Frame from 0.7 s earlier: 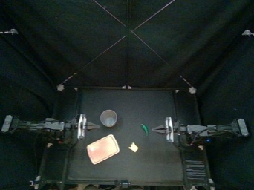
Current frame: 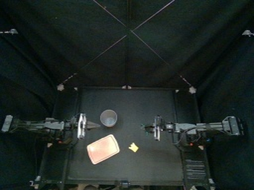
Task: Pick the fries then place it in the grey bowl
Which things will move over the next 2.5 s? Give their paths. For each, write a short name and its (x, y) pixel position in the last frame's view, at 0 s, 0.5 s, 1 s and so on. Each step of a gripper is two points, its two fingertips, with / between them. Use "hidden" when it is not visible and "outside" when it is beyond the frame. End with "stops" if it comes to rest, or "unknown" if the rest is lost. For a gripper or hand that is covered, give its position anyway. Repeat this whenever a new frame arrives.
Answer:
right gripper: (144, 131)/(144, 127) (144, 133)/(145, 127) (143, 135)/(146, 127) (142, 140)/(147, 131) (139, 148)/(145, 140) (135, 152)/(142, 144)

